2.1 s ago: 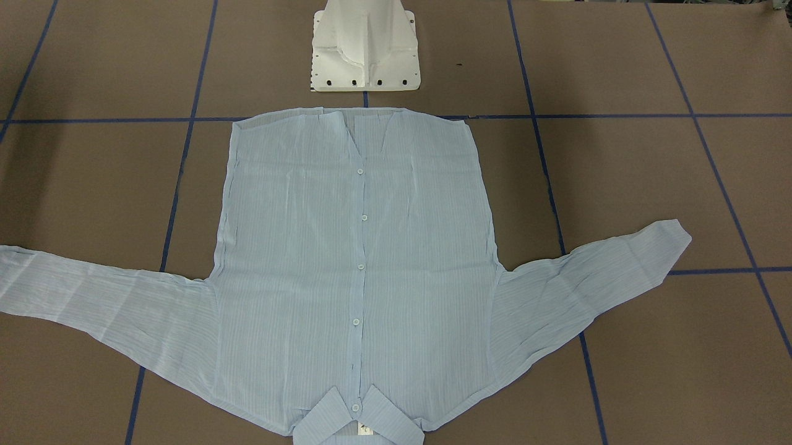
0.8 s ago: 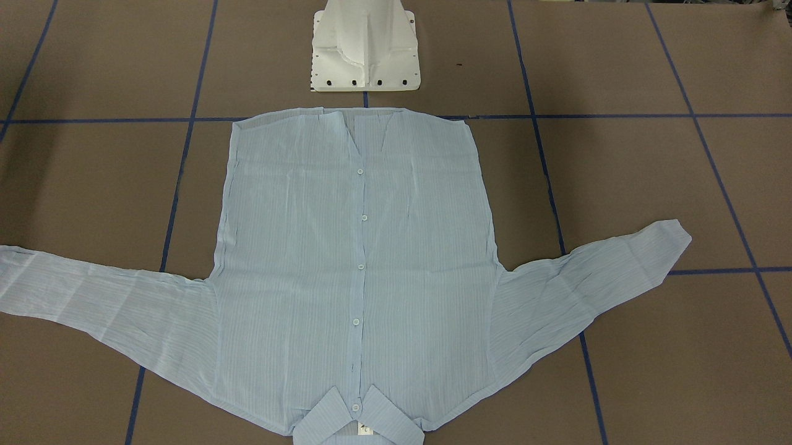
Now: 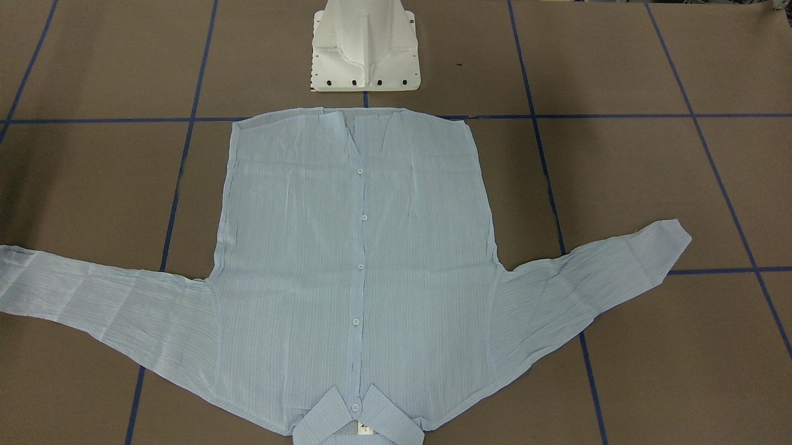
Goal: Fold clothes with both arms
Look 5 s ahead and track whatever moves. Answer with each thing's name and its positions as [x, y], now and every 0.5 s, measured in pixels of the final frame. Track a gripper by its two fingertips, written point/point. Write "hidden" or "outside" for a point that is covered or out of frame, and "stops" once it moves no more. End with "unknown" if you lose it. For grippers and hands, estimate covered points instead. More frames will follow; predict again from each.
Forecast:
light blue button-up shirt: [354, 279] [354, 279] [354, 279] [354, 279] [354, 279] [354, 279] [358, 279] [366, 279] [374, 279] [379, 279] [381, 278]
robot's right gripper: outside outside outside outside outside outside [27, 293]/[27, 293] [190, 291]/[189, 291] [344, 295]/[344, 295] [410, 288]/[410, 288] [427, 290]/[411, 287]

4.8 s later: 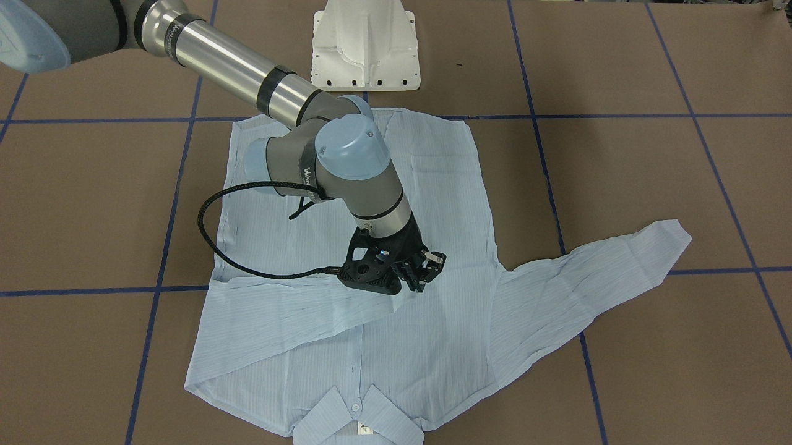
light blue button-up shirt: [381, 278] [381, 277] [381, 276] [381, 276] [381, 276] [381, 276] [381, 276] [379, 276] [372, 276] [361, 275] [356, 273]
robot's left gripper: outside outside/[757, 147] [710, 193]/[673, 180] [700, 227]/[667, 223] [682, 228]/[653, 227] [678, 227]/[654, 226] [672, 227]/[659, 226] [654, 225]/[653, 225] [548, 225]/[548, 225] [409, 238]/[408, 238] [333, 254]/[332, 254]
robot's right gripper: [420, 288]/[417, 288] [441, 283]/[403, 275] [358, 220]/[315, 210] [294, 201]/[254, 191] [282, 200]/[243, 190] [283, 198]/[243, 188] [284, 198]/[244, 187] [283, 194]/[243, 184] [258, 189]/[220, 179] [204, 200]/[163, 192] [180, 204]/[138, 197]

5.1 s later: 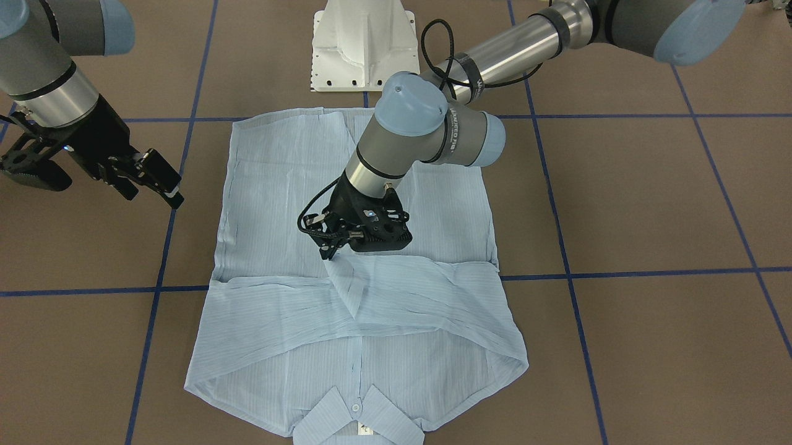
robot's left gripper: [326, 256]/[325, 256] [292, 253]/[292, 253] [285, 245]/[275, 245] [312, 222]/[277, 220] [386, 180]/[358, 177] [406, 161]/[378, 157] [407, 159]/[379, 156] [411, 157]/[383, 152] [415, 157]/[386, 153] [421, 155]/[392, 151] [448, 142]/[422, 142]
robot's right gripper: [179, 205]/[137, 197] [168, 208]/[126, 199] [158, 211]/[116, 201] [206, 198]/[166, 188] [260, 152]/[229, 140] [262, 134]/[240, 120] [245, 132]/[225, 119] [244, 132]/[226, 119] [245, 131]/[229, 120] [238, 126]/[238, 126] [242, 120]/[242, 120]

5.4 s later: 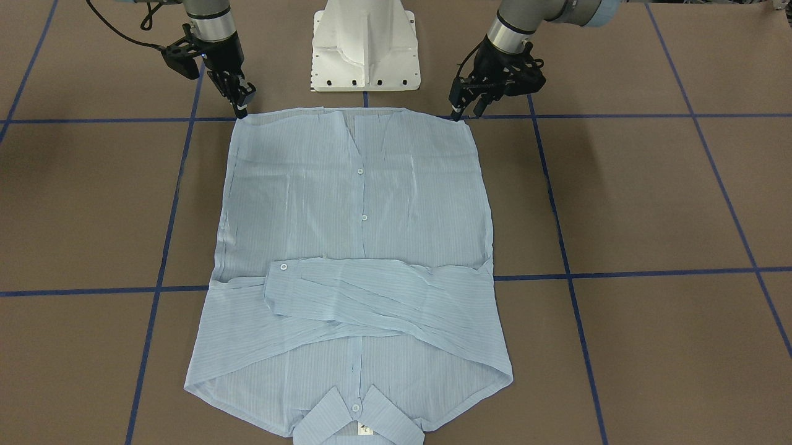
light blue button-up shirt: [353, 272] [352, 271] [351, 270] [350, 269] [350, 269] [349, 268] [349, 266] [350, 281] [351, 305] [353, 328] [353, 331]
robot's left gripper: [474, 118]/[453, 121] [477, 118]/[460, 122] [471, 119]/[455, 124] [470, 124]/[454, 129] [460, 128]/[454, 130] [453, 124]/[453, 124] [450, 114]/[449, 114] [463, 184]/[463, 184] [484, 270]/[484, 270] [503, 337]/[503, 337] [503, 362]/[503, 363]
robot's right gripper: [243, 118]/[243, 118] [235, 118]/[235, 118] [223, 114]/[223, 114] [219, 114]/[219, 114] [219, 114]/[219, 114] [220, 112]/[220, 112] [221, 104]/[221, 104] [213, 147]/[212, 147] [187, 256]/[187, 256] [186, 355]/[186, 355] [192, 388]/[191, 388]

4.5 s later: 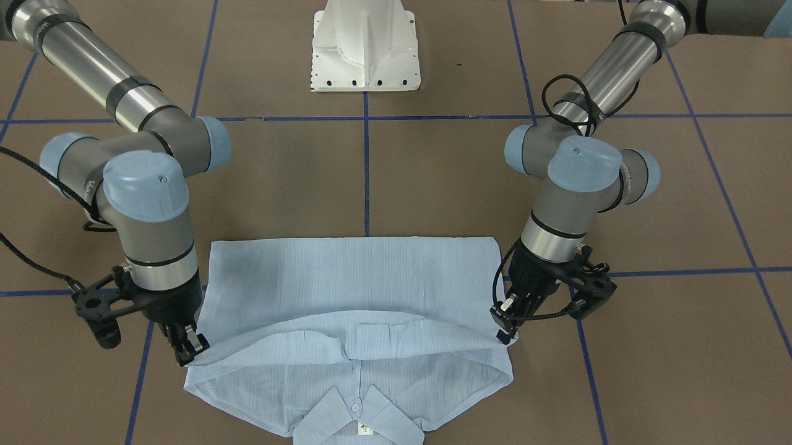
light blue button-up shirt: [353, 330] [353, 331] [353, 331] [353, 331] [353, 331] [353, 331] [353, 331] [345, 319] [325, 287] [301, 200] [299, 195]
robot's left gripper: [503, 340]/[503, 340] [503, 363]/[503, 363] [506, 368]/[503, 369] [525, 361]/[508, 370] [533, 352]/[516, 360] [534, 351]/[518, 359] [534, 351]/[517, 359] [533, 351]/[516, 358] [519, 344]/[502, 351] [470, 281]/[454, 285] [445, 220]/[428, 224]
robot's right gripper: [186, 359]/[186, 359] [192, 388]/[192, 388] [198, 385]/[198, 385] [197, 366]/[180, 346] [215, 288]/[191, 265] [227, 268]/[203, 248] [223, 262]/[206, 247] [217, 245]/[217, 245] [226, 156]/[226, 156] [252, 41]/[250, 40] [263, 34]/[240, 19]

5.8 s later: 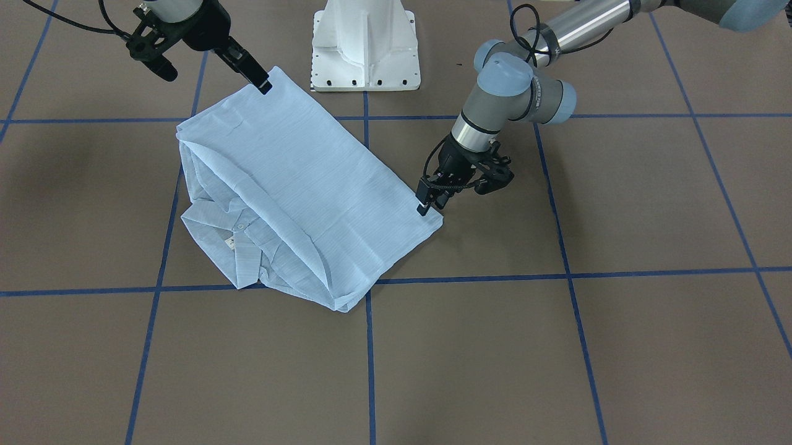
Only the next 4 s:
light blue button-up shirt: [299, 195] [299, 195] [321, 221] [346, 250] [353, 258] stops
robot's left gripper: [437, 209]/[420, 214] [429, 218]/[425, 219] [448, 271]/[448, 271] [446, 356]/[446, 356] [454, 335]/[429, 340] [462, 316]/[436, 320] [465, 314]/[439, 317] [470, 315]/[445, 319] [480, 314]/[455, 317]
robot's right gripper: [268, 90]/[238, 66] [270, 96]/[240, 71] [272, 101]/[242, 78] [282, 104]/[252, 81] [310, 131]/[277, 113] [310, 143]/[270, 137] [301, 172]/[260, 170] [270, 203]/[226, 204] [260, 191]/[214, 186]

